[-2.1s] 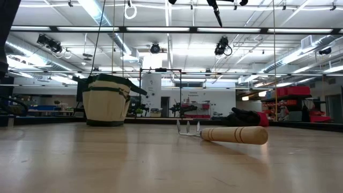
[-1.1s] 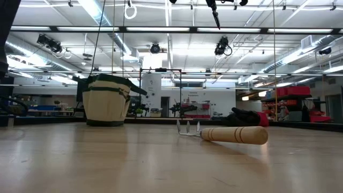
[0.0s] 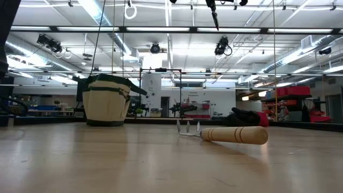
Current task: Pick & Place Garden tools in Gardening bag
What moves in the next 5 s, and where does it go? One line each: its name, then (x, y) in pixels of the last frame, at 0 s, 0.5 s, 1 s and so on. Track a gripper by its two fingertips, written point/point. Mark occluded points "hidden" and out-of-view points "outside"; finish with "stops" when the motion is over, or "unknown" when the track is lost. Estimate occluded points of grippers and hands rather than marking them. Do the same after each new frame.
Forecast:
black pruning shears: (212, 6) (204, 8) (203, 9) (196, 7) (190, 5) (185, 2) (179, 1) (174, 2) (174, 6) (164, 6) (153, 10)

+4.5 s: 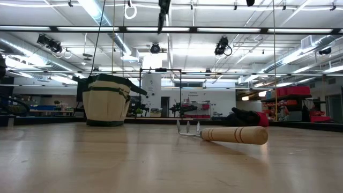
black pruning shears: (164, 6) (153, 10) (141, 15) (126, 26) (120, 42) (117, 56) (117, 66) (118, 71) (118, 76) (117, 90) hidden
robot's left gripper: outside outside outside (130, 2)/outside (126, 22)/(127, 20) (123, 41)/(124, 39) (124, 47)/(125, 45) (128, 56)/(130, 55) (128, 57)/(129, 56) (125, 59)/(129, 57) (130, 48)/(134, 43)

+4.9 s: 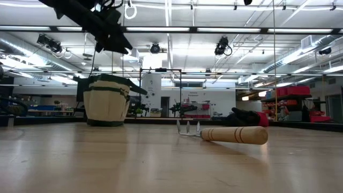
robot's left gripper: (128, 53)/(132, 49) (136, 32)/(139, 27) (140, 24)/(141, 17) (142, 4)/outside (142, 6)/outside (142, 6)/outside (142, 6)/outside (142, 6)/outside (141, 4)/outside (138, 2)/outside (137, 3)/outside
robot's right gripper: outside outside outside outside outside outside outside outside outside outside (220, 11)/(205, 19)

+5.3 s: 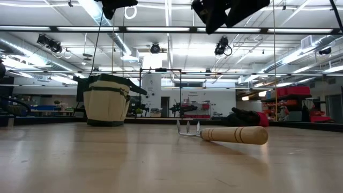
robot's right gripper: (227, 27)/(209, 33) (234, 26)/(214, 35) (237, 29)/(215, 36) (233, 74)/(208, 72) (228, 90)/(203, 83) (230, 86)/(206, 76) (232, 107)/(209, 98) (202, 60)/(186, 63) (203, 57)/(199, 70) (206, 71)/(207, 85) (211, 106)/(212, 114)

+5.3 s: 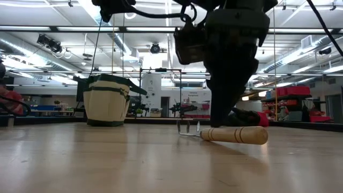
wooden-handled hand rake: (224, 133) (228, 136) (237, 136) (240, 135) (241, 135) (241, 135) (242, 135) (237, 136) (224, 135) stops
robot's right gripper: (213, 123)/(214, 127) (222, 130)/(220, 131) (228, 129)/(222, 131) (239, 126)/(230, 127) (215, 112)/(201, 116) (201, 111)/(197, 112) (204, 116)/(204, 116) (239, 140)/(239, 140) (243, 140)/(243, 140) (239, 114)/(233, 114) (239, 115)/(219, 114)

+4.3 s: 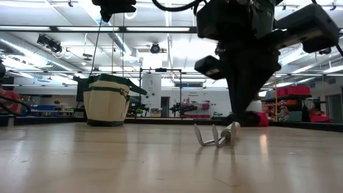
wooden-handled hand rake: (222, 135) (222, 135) (222, 135) (220, 134) (218, 134) (215, 133) (207, 97) (199, 45) (193, 12) (189, 0) hidden
robot's left gripper: (136, 11)/(136, 4) (136, 10)/(136, 4) (136, 10)/(136, 4) (135, 11)/(136, 5) (135, 11)/(135, 5) (136, 10)/(136, 4) (136, 10)/(136, 3) (136, 9)/(136, 3) (138, 5)/outside stops
robot's right gripper: (236, 114)/(236, 114) (241, 115)/(224, 115) (236, 118)/(217, 116) (239, 126)/(220, 124) (246, 135)/(226, 133) (238, 136)/(230, 135) (233, 123)/(227, 123) (212, 50)/(210, 52) (203, 16)/(202, 19) outside outside

